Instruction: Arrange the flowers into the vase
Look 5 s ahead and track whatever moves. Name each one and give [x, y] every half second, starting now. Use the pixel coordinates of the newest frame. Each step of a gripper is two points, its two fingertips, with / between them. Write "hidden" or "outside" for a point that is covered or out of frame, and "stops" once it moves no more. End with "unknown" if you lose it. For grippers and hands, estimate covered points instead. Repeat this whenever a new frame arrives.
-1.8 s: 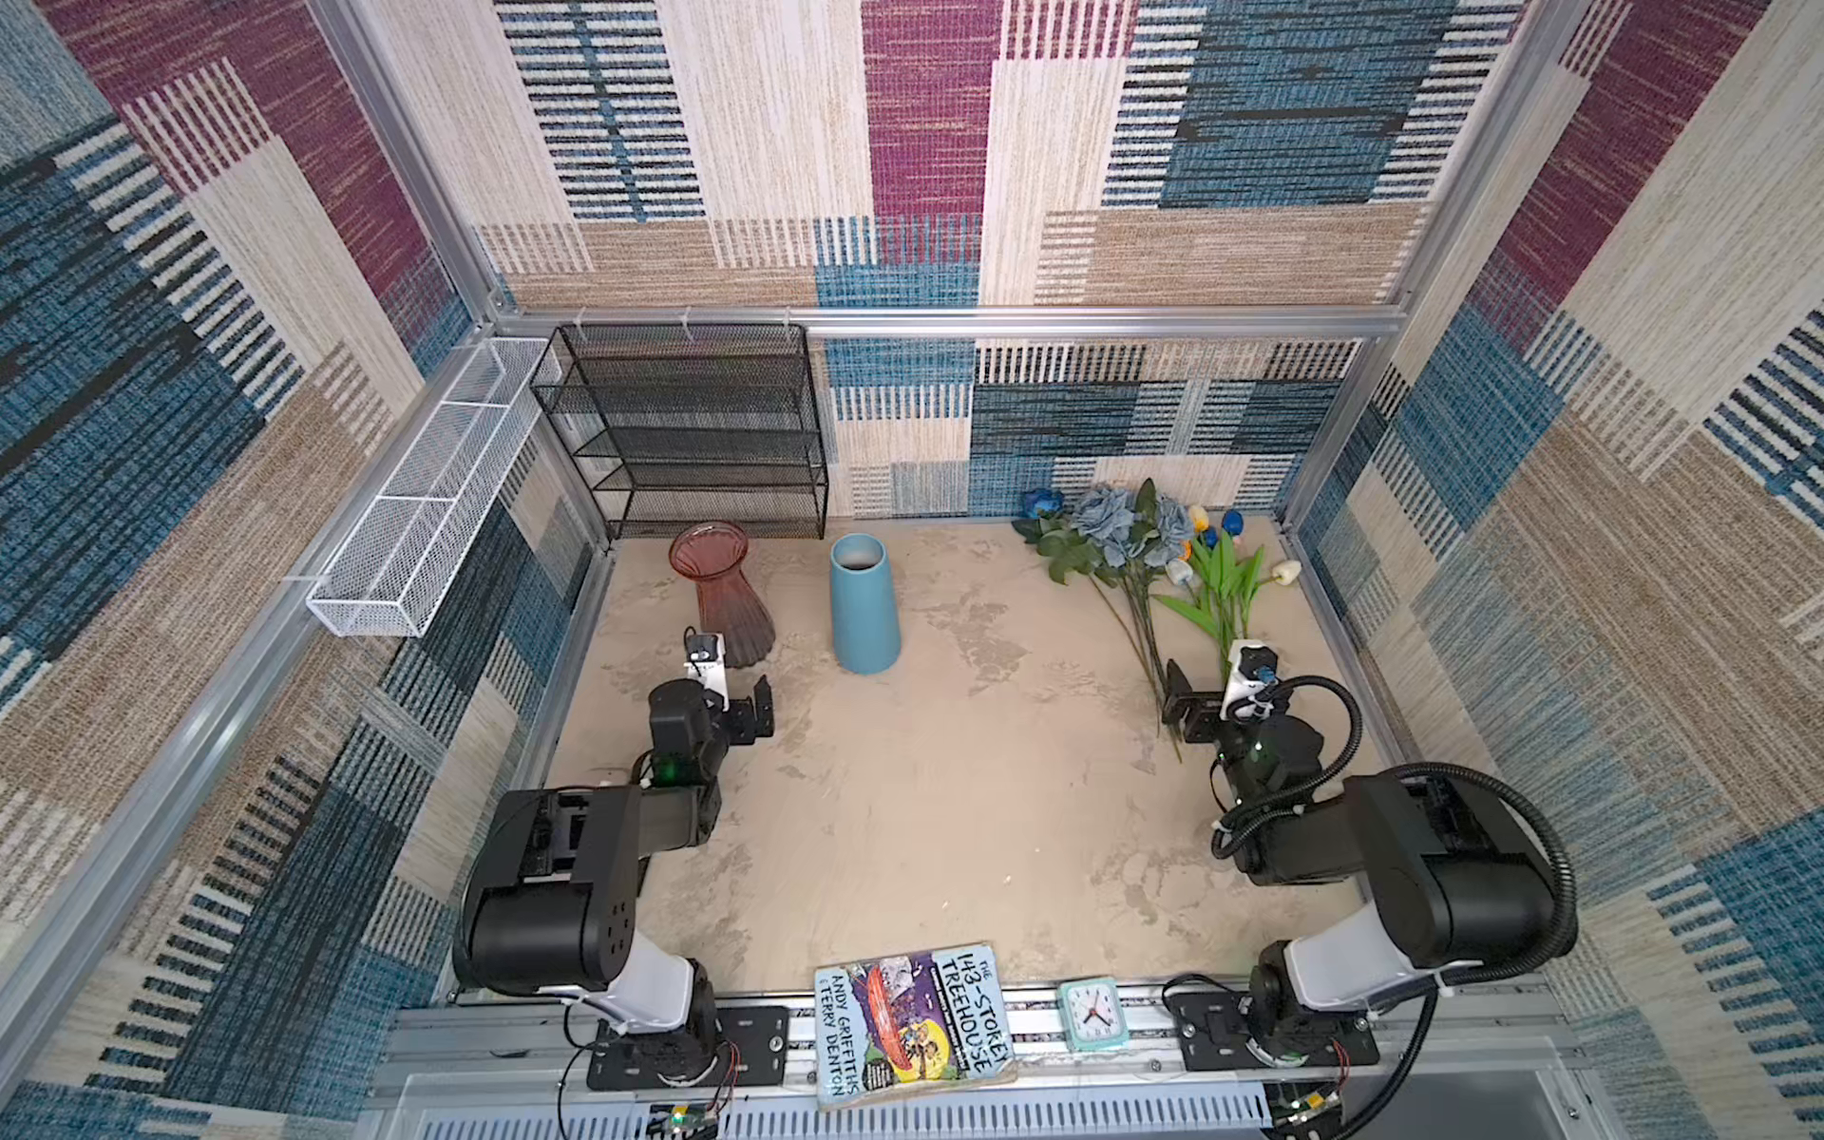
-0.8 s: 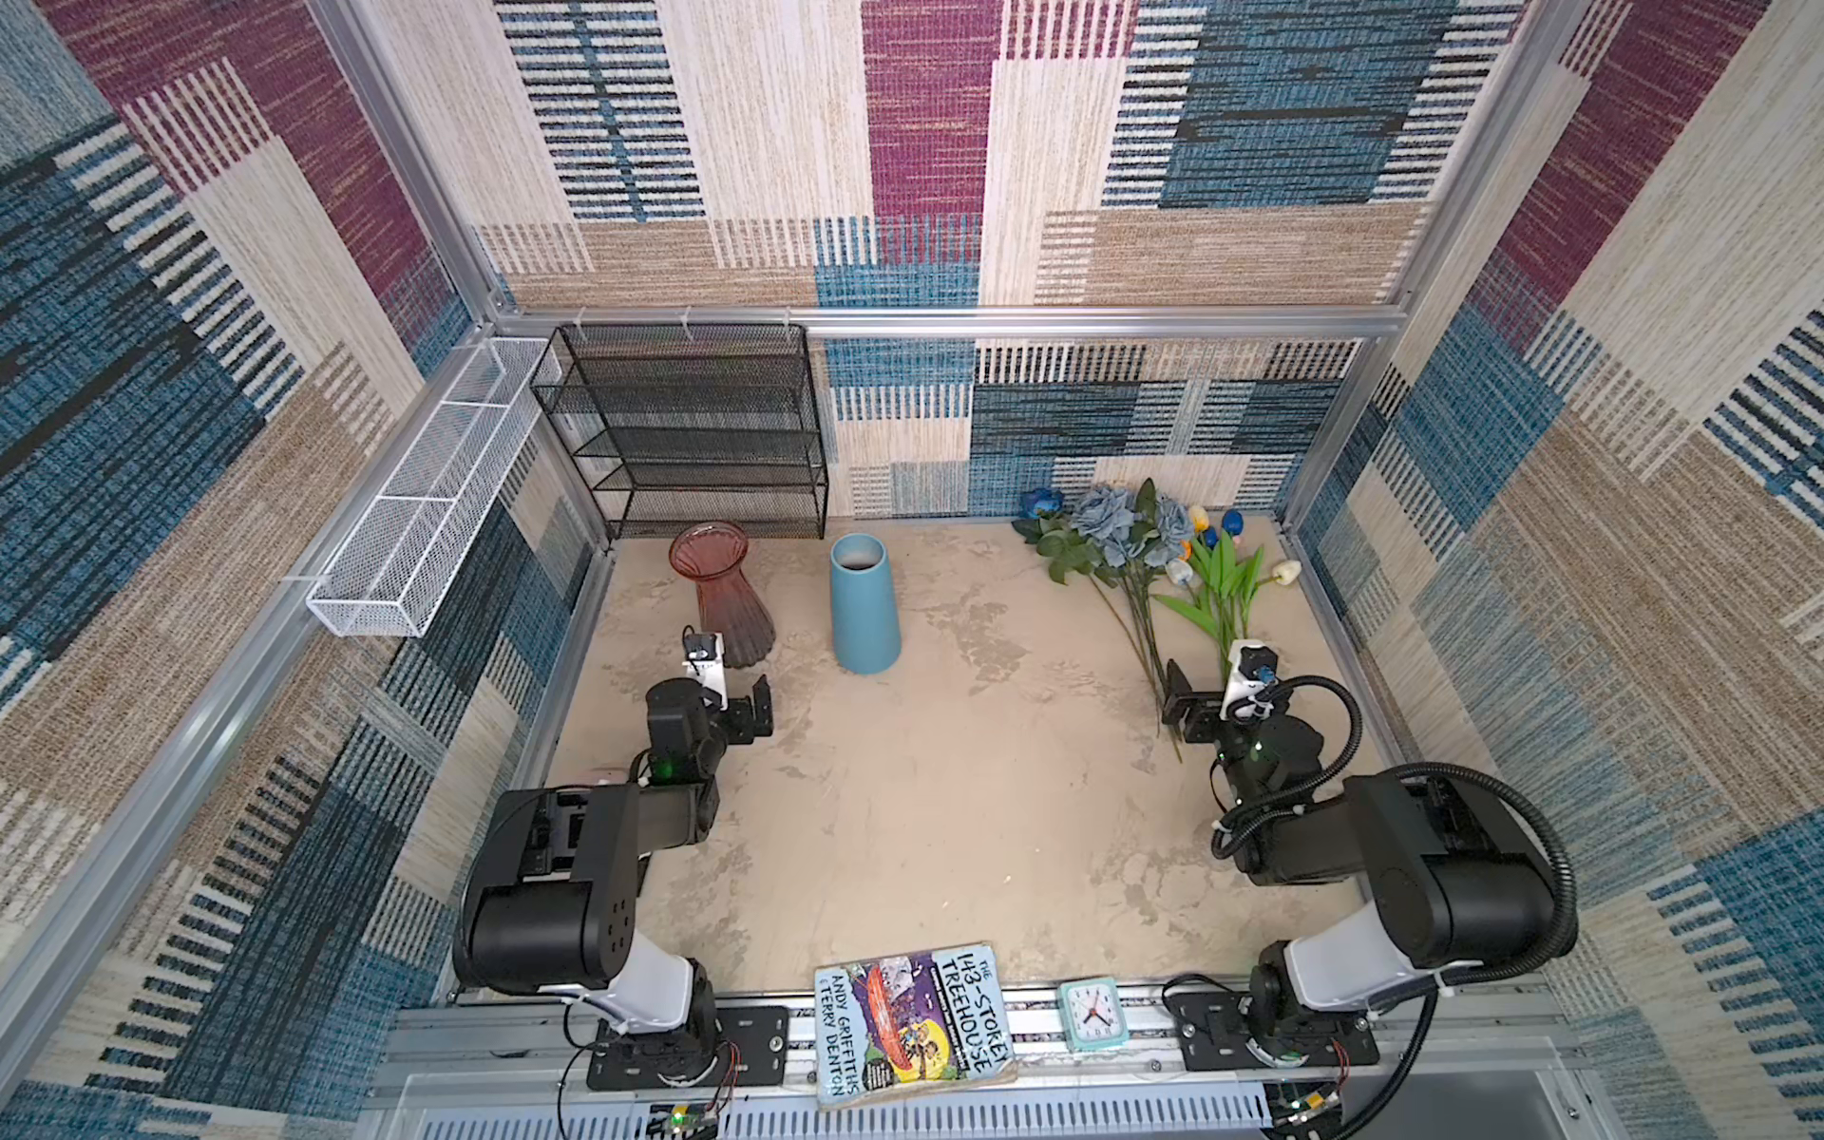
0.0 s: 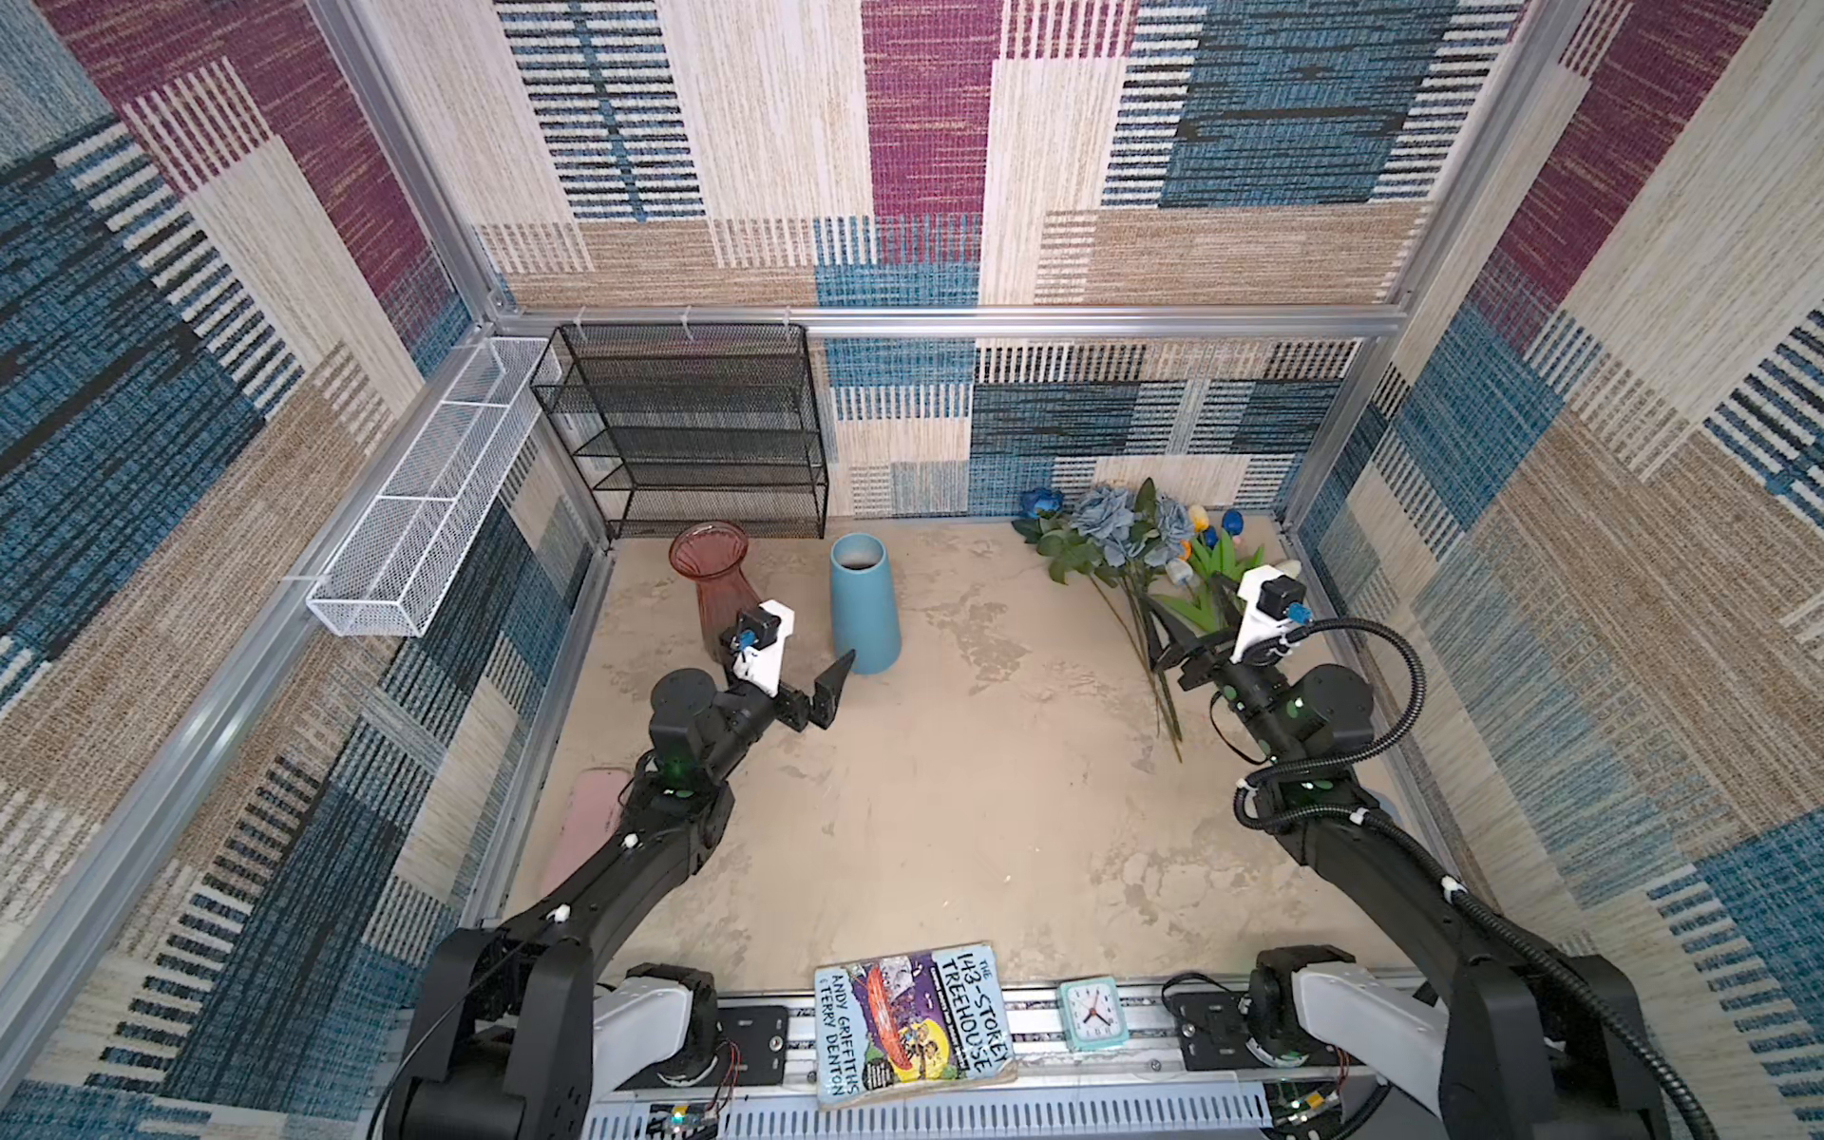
blue ceramic vase: [863, 604] [865, 604] [866, 604] [876, 605] [922, 607] [991, 616] stops
robot's left gripper: [787, 617]/[852, 654] [822, 580]/[880, 618] [838, 551]/[893, 584] [857, 548]/[902, 577] [913, 549]/[954, 582] [1005, 561]/[1037, 603] [987, 567]/[1024, 610] [977, 564]/[1021, 616] [969, 534]/[1014, 593] [951, 586]/[1002, 664] [938, 663]/[989, 730]
robot's right gripper: [1142, 599]/[1208, 576] [1115, 629]/[1175, 596] [1119, 628]/[1178, 592] [1137, 594]/[1203, 575] [1161, 564]/[1231, 562] [1167, 537]/[1238, 541] [1155, 539]/[1216, 543] [1165, 547]/[1223, 557] [1163, 555]/[1216, 564] [1155, 596]/[1181, 600] [1141, 613]/[1162, 616]

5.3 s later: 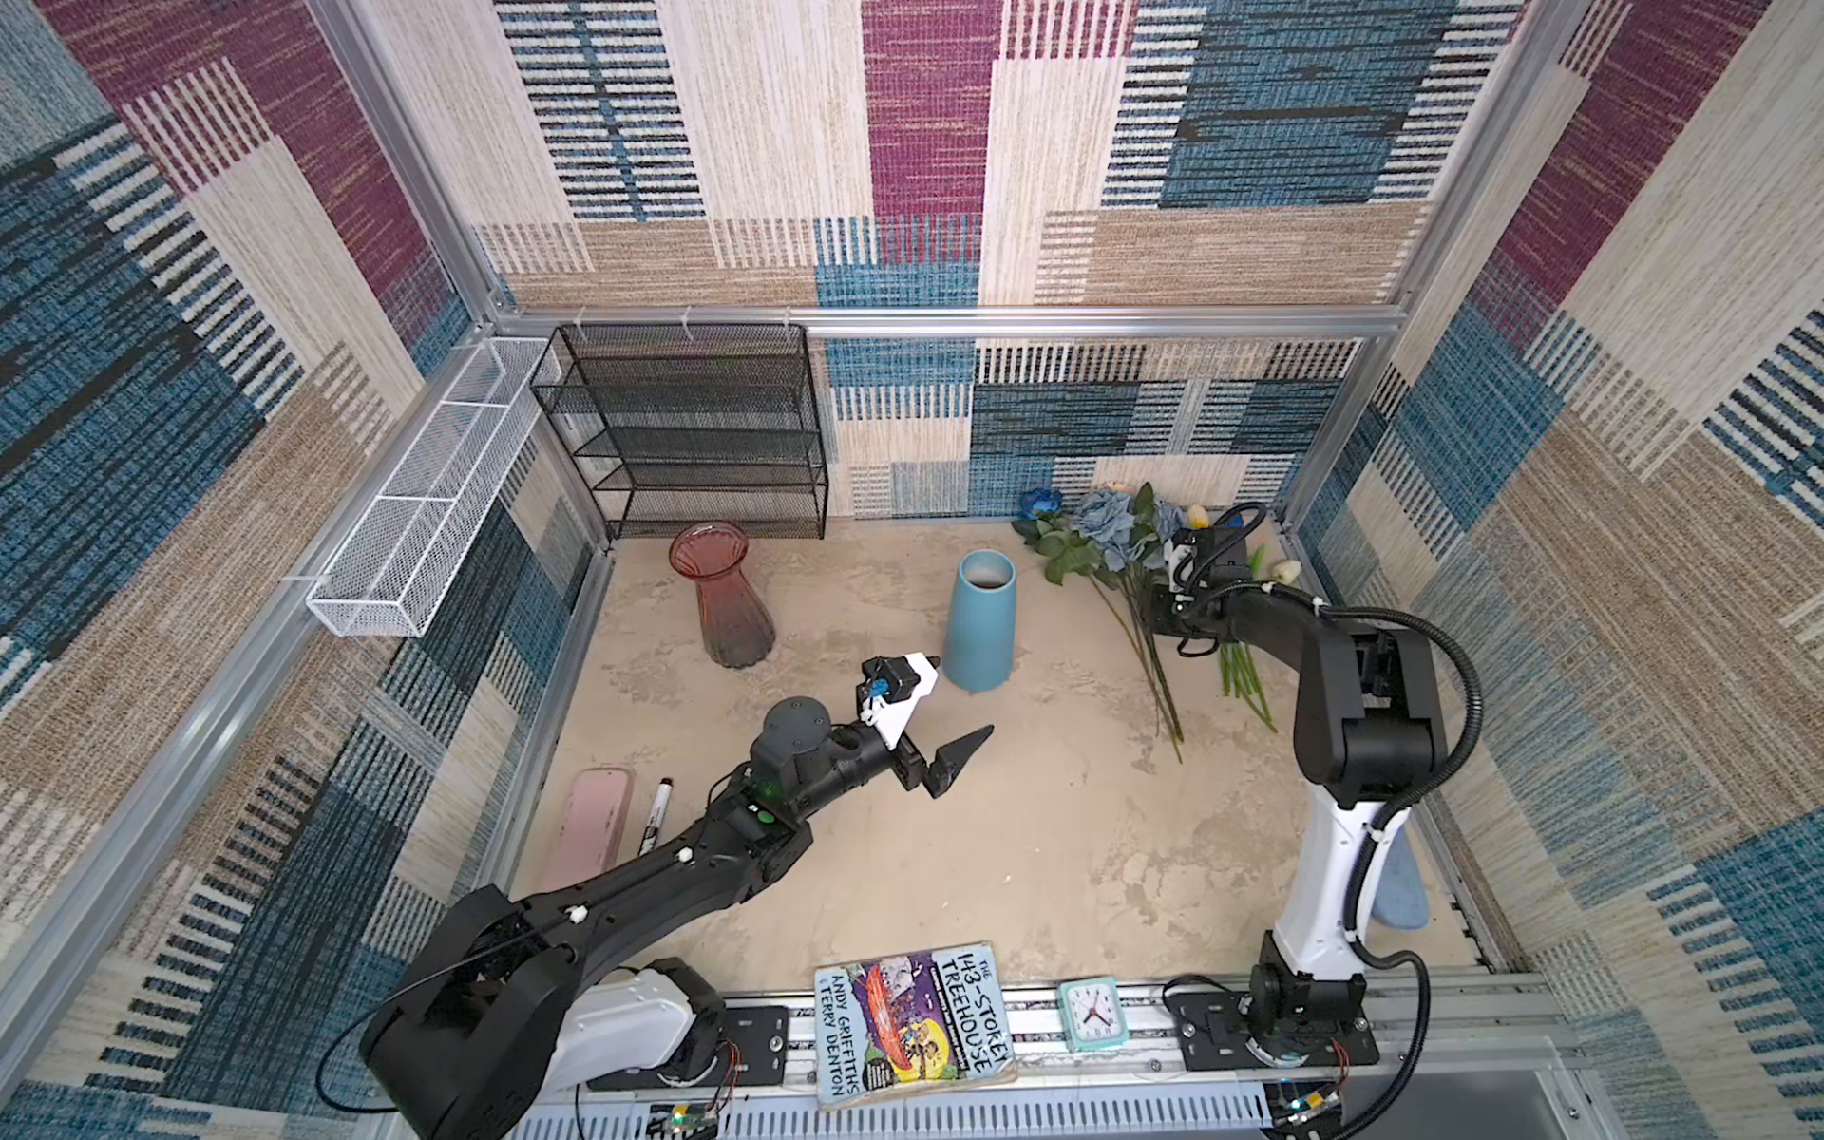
pale blue rose bouquet: [1131, 559] [1131, 559] [1134, 559] [1146, 556] [1159, 518] [1169, 453] [1139, 373] [1081, 316] [1029, 364] [991, 435] [977, 466]
robot's right gripper: [1143, 613]/[1161, 615] [1141, 615]/[1161, 618] [1142, 630]/[1154, 632] [1148, 624]/[1153, 624] [1165, 596]/[1168, 597] [1178, 569]/[1181, 569] [1100, 487]/[1102, 485] [1029, 447]/[1031, 443] [1001, 470]/[1003, 467] [987, 529]/[988, 526] [979, 548]/[986, 539]

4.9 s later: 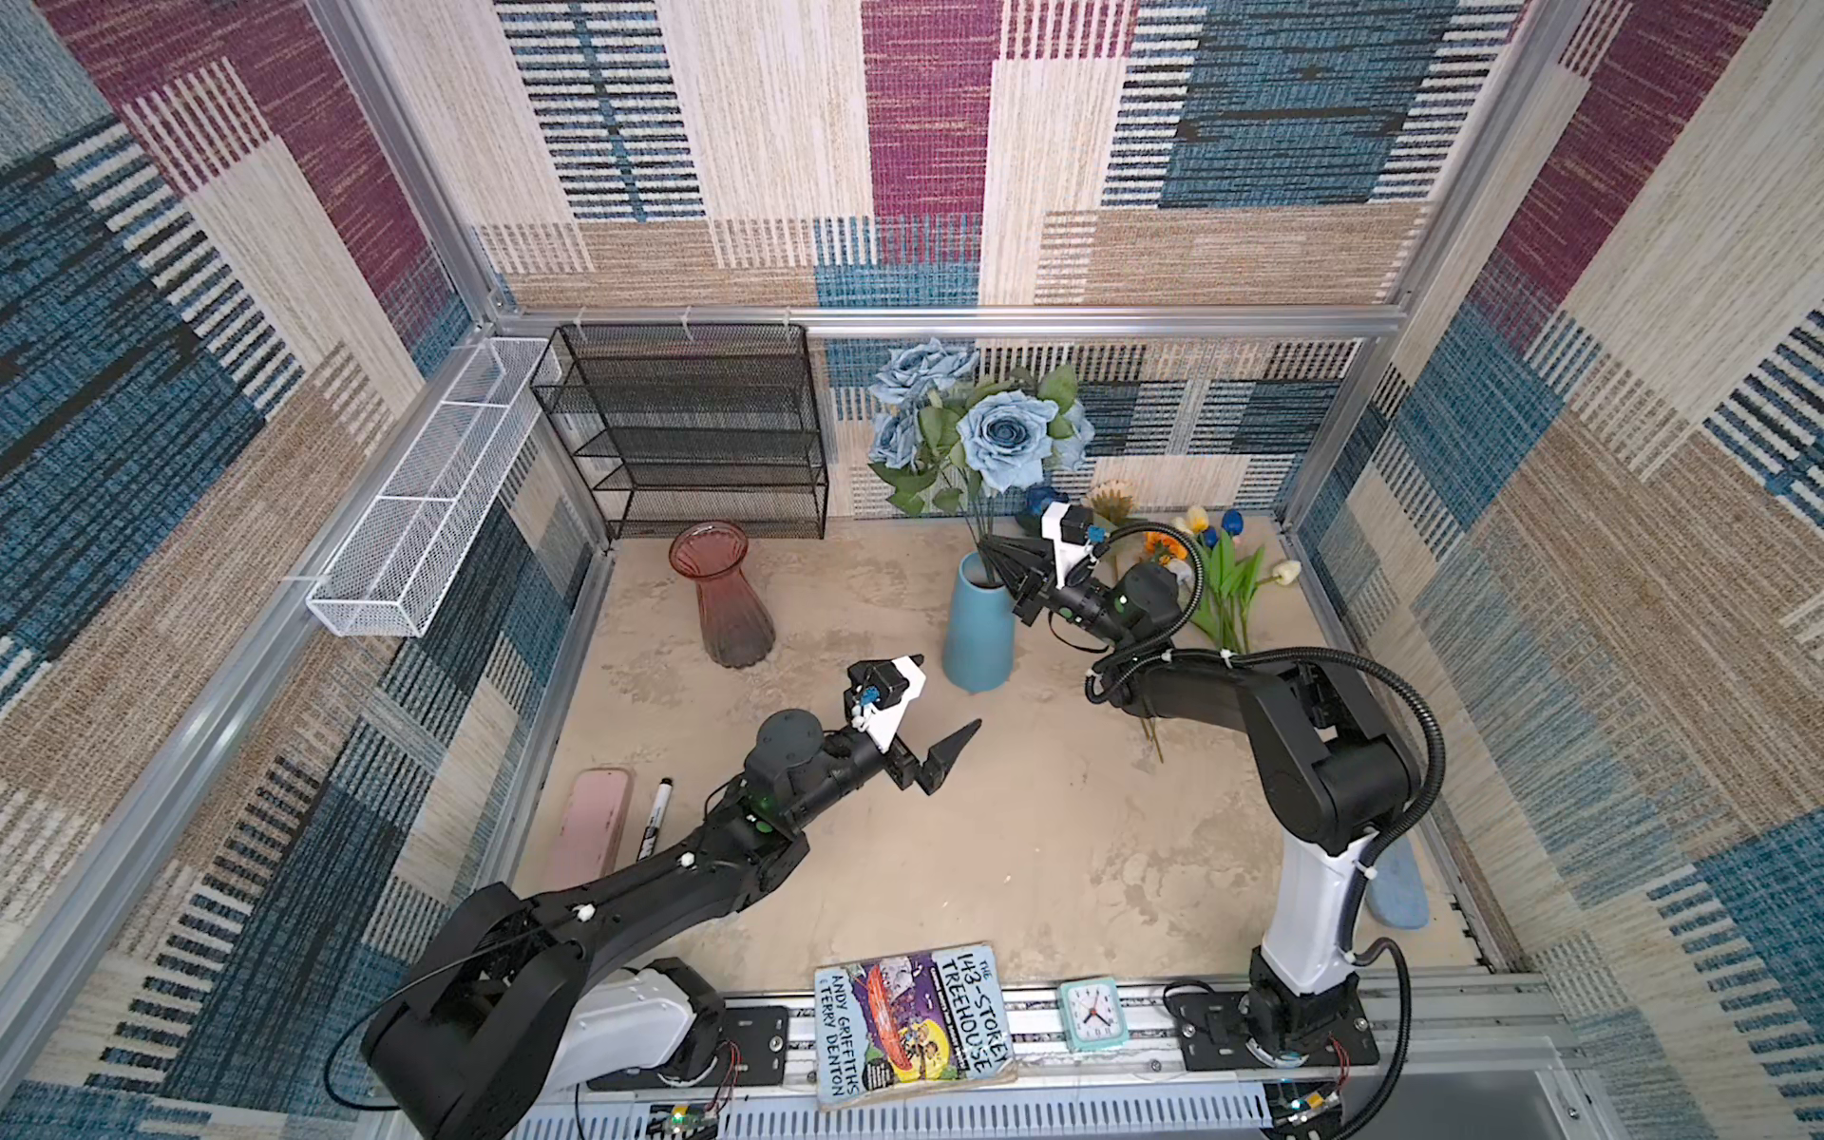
pale blue rose bouquet: [977, 453] [975, 516] [972, 516] [954, 518] [952, 509] stops
single bright blue rose: [1086, 581] [1086, 581] [1086, 581] [1086, 581] [1086, 581] [1086, 581] [1086, 585] [1086, 589] [1092, 563] [1099, 507] [1177, 373]
robot's right gripper: [982, 543]/[985, 538] [978, 559]/[997, 536] [997, 585]/[1033, 547] [1052, 588]/[1096, 555] [1134, 545]/[1155, 546] [1087, 571]/[1111, 570] [1079, 587]/[1098, 585] [1078, 586]/[1079, 586] [1080, 562]/[1081, 561] [1097, 515]/[1099, 514] [1152, 421]/[1154, 420]

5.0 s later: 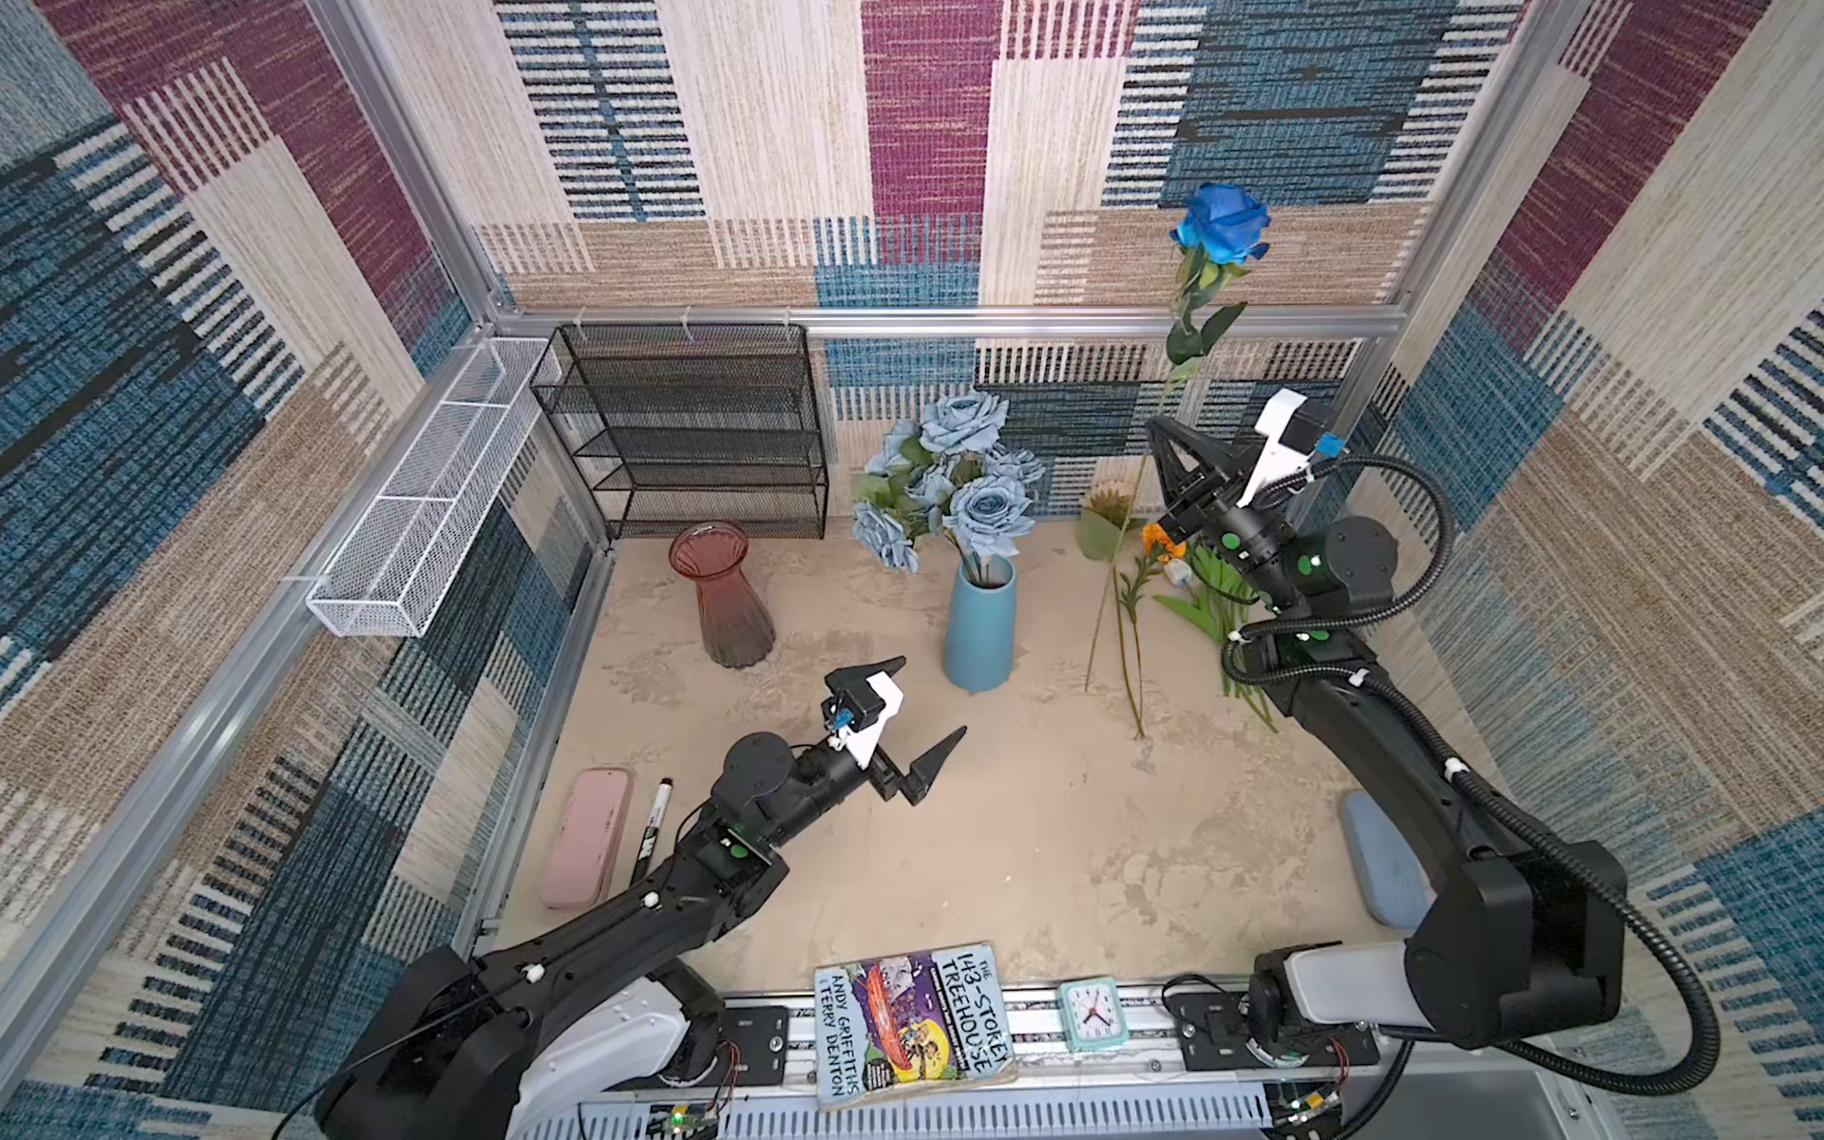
single bright blue rose: [1177, 373] [1245, 318] [1248, 295] [1212, 318] [1160, 356] [1084, 411] [1044, 451] [1053, 468] [1072, 470] [1091, 473] [1093, 470]
robot's right gripper: [1152, 421]/[1154, 420] [1193, 367]/[1195, 366] [1189, 341]/[1191, 340] [1167, 354]/[1168, 354] [1124, 400]/[1125, 399] [1065, 448]/[1066, 446] [1037, 481]/[1038, 480] [1032, 485]/[1043, 475] [1038, 509]/[1075, 484] [1057, 540]/[1104, 517] [1130, 560]/[1147, 562]

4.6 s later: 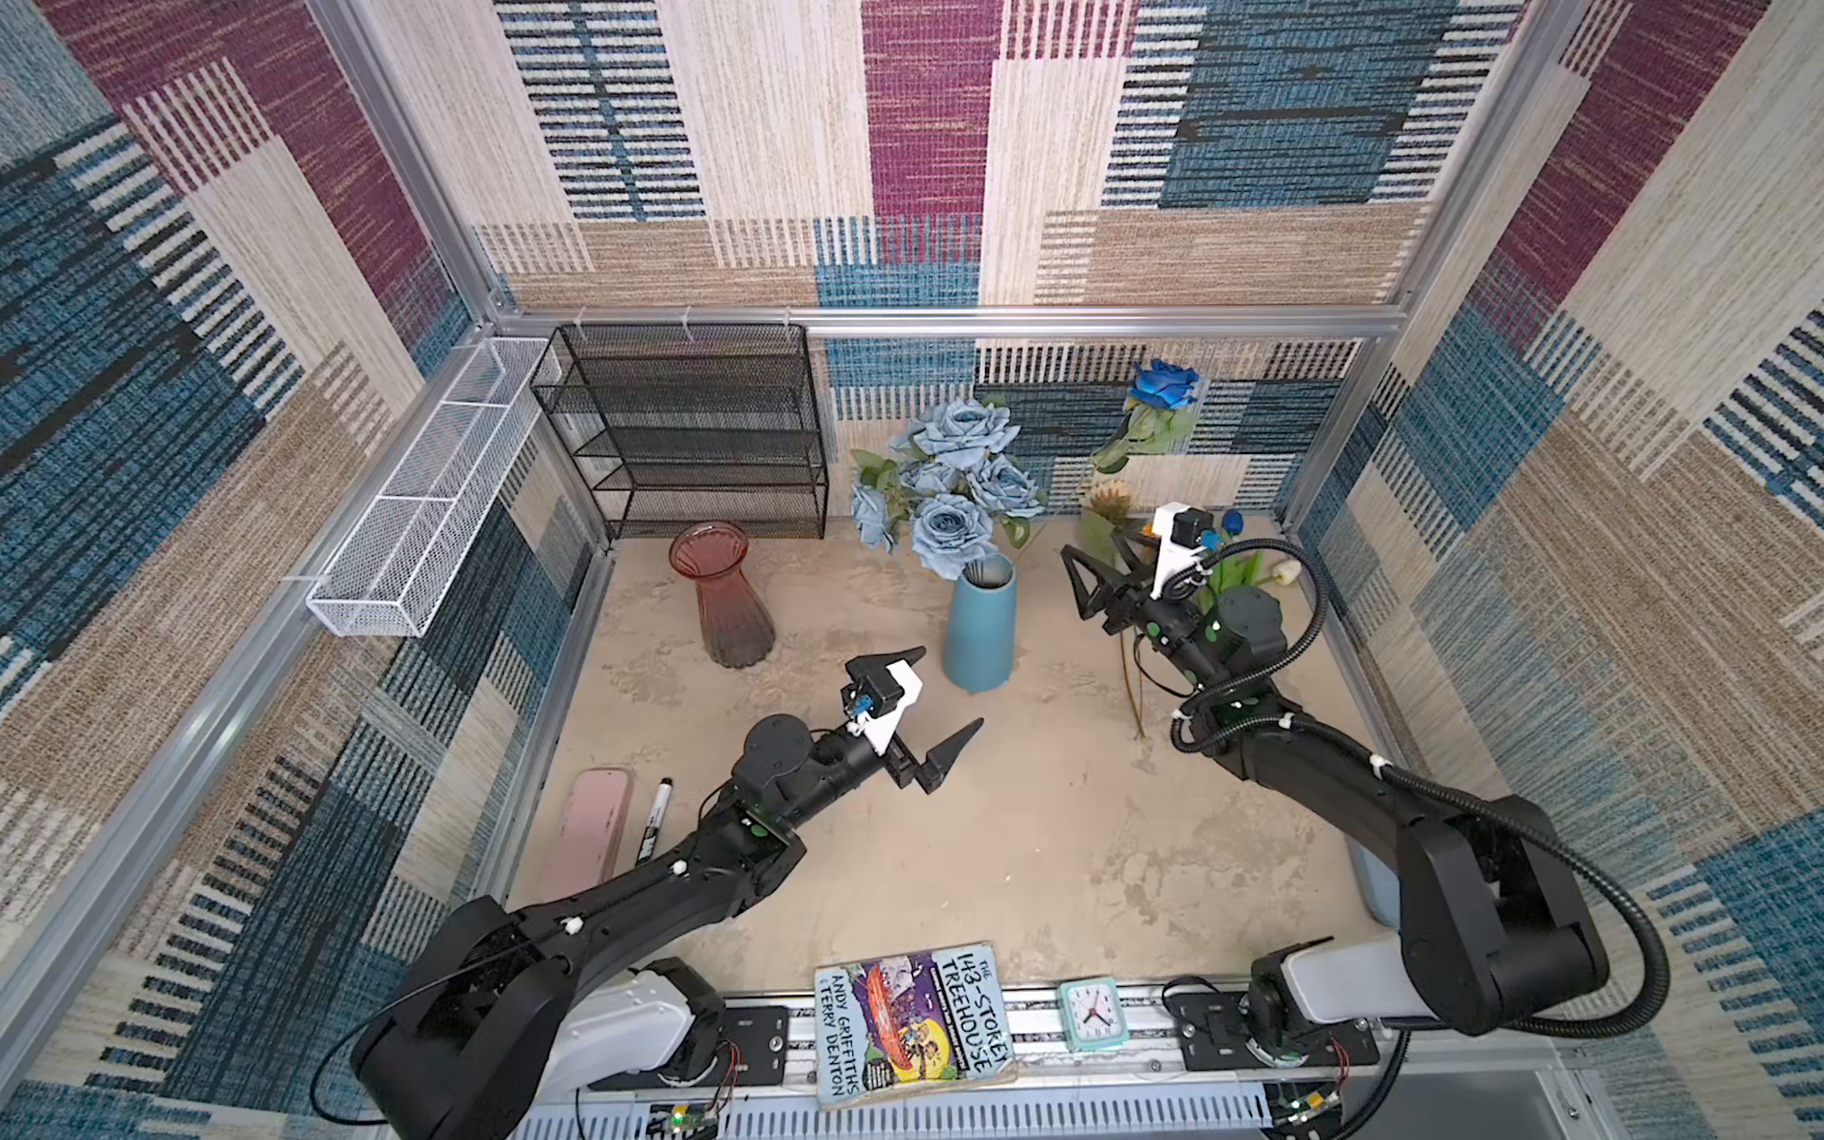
cream sunflower: [1120, 584] [1120, 584] [1120, 584] [1105, 588] [1089, 591] [1114, 564] [1170, 498] [1230, 403] [1208, 335] [1163, 323] [1130, 329]
robot's right gripper: [1068, 548]/[1115, 531] [1121, 558]/[1137, 560] [1106, 602]/[1123, 604] [1112, 614]/[1125, 615] [1093, 625]/[1096, 625] [1091, 615]/[1093, 616] [1186, 576]/[1188, 577] [1234, 516]/[1236, 516] [1136, 461]/[1138, 460] [1088, 433]/[1090, 432] [1069, 431]/[1071, 430]

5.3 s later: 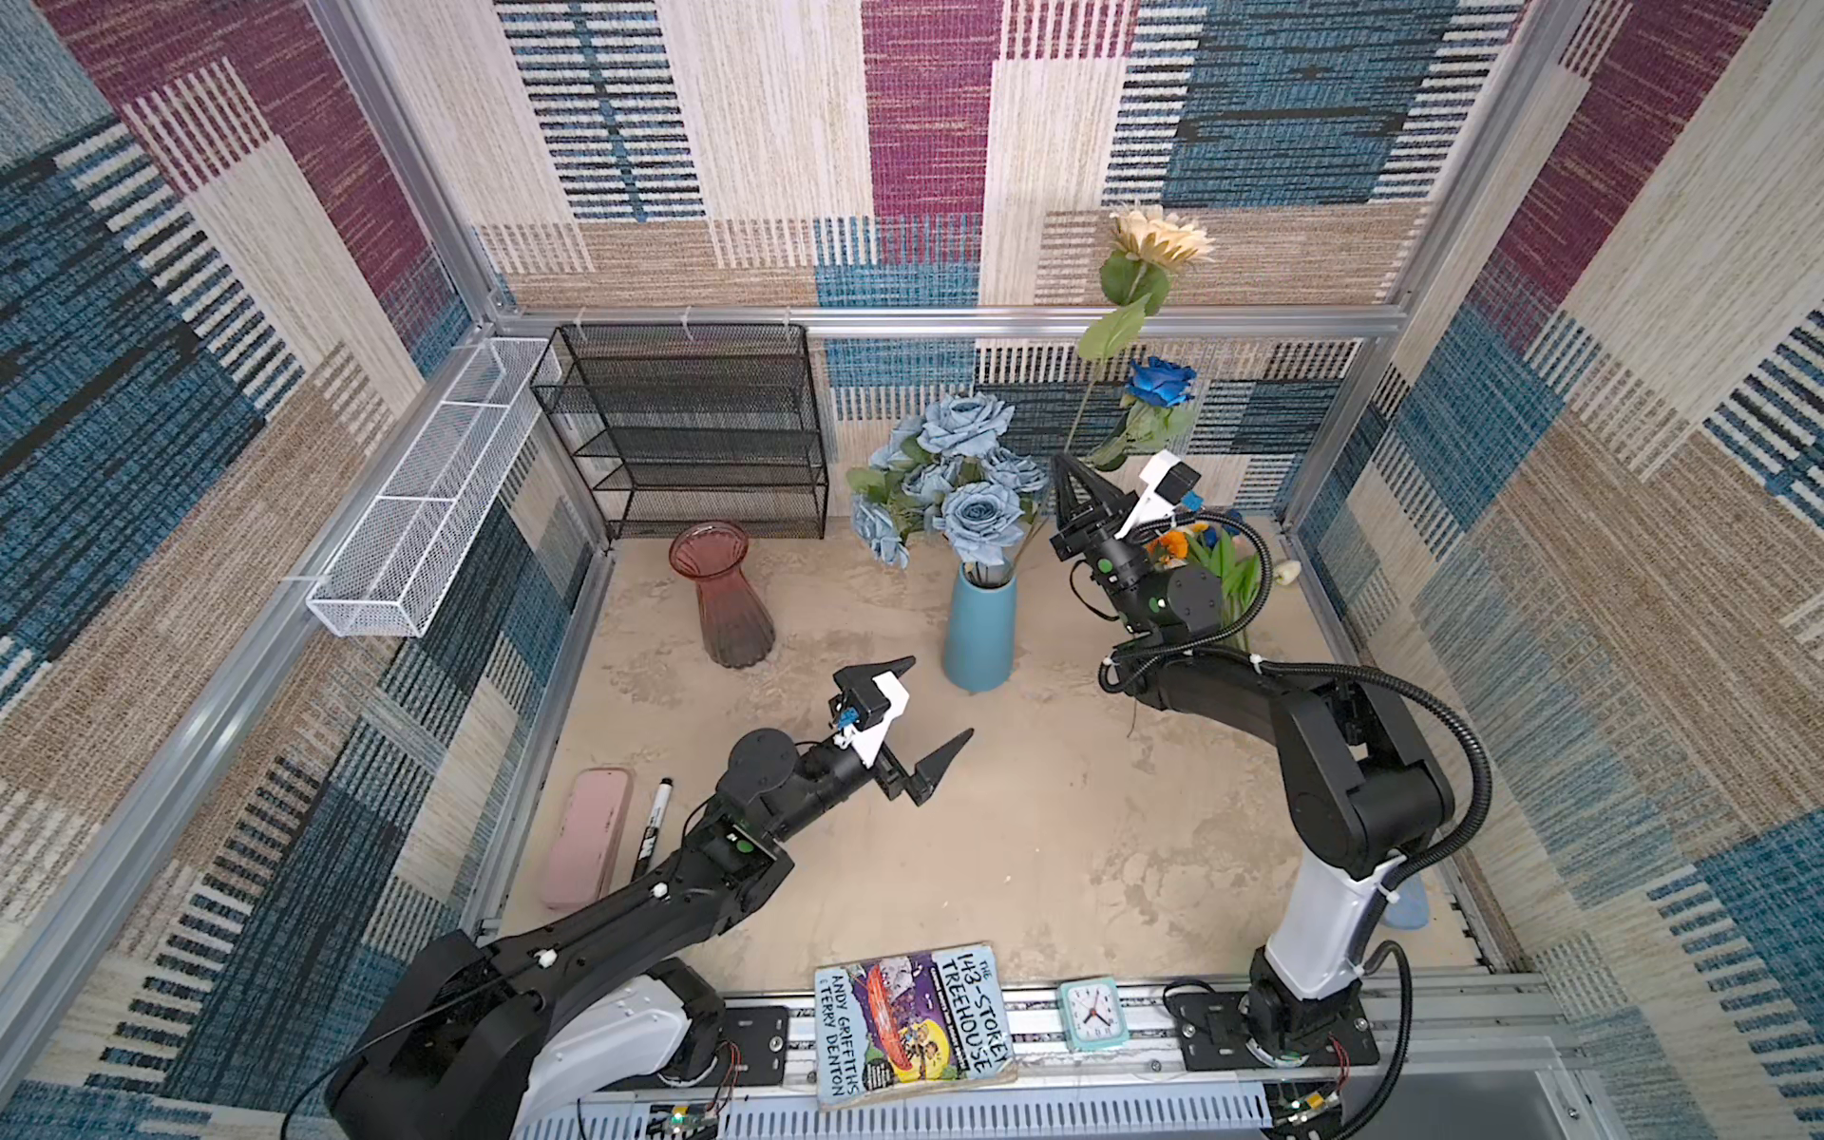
cream sunflower: [1106, 353] [1083, 368] [1098, 385] [1091, 424] [1075, 466] [1066, 474] [1067, 481] [1061, 488] [1067, 493] stops
robot's right gripper: [1057, 455]/[1059, 455] [1048, 477]/[1050, 476] [1052, 475]/[1056, 473] [1047, 471]/[1050, 470] [1035, 481]/[1049, 476] [1018, 481]/[1062, 472] [1032, 502]/[1083, 498] [1029, 528]/[1083, 521] [1054, 580]/[1109, 566] [1153, 601]/[1193, 606] [1122, 595]/[1154, 600]

